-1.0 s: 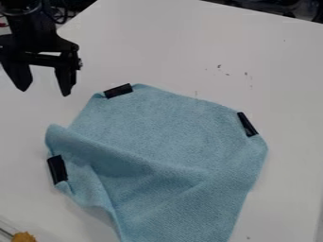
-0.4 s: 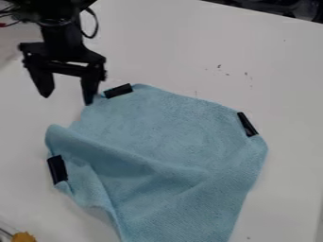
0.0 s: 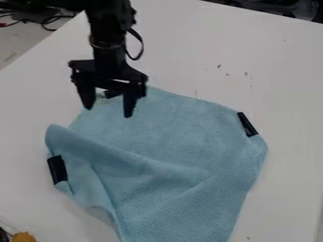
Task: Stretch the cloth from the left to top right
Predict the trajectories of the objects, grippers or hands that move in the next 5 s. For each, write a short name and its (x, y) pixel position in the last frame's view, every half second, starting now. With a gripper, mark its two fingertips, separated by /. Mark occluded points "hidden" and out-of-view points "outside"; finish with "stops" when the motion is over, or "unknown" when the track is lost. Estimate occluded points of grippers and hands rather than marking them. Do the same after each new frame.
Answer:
blue cloth: (157, 165) (157, 165) (157, 165) (158, 165) (160, 164) (163, 159) (168, 146) (172, 132) (173, 127) stops
black robot gripper: (88, 110)/(127, 118) (113, 118)/(149, 126) (129, 120)/(163, 126) (140, 117)/(172, 124) (150, 112)/(180, 120) (163, 100)/(191, 108) (172, 89)/(199, 97) (179, 79)/(206, 88) (180, 70)/(206, 80) (174, 57)/(202, 68) (179, 66)/(211, 76)

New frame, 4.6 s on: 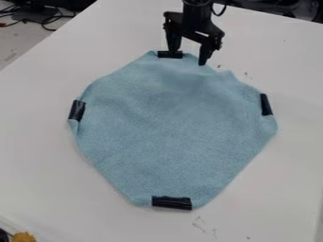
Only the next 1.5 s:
black robot gripper: (173, 55)/(201, 66) (180, 69)/(214, 78) (187, 84)/(227, 90) (194, 98)/(239, 103)

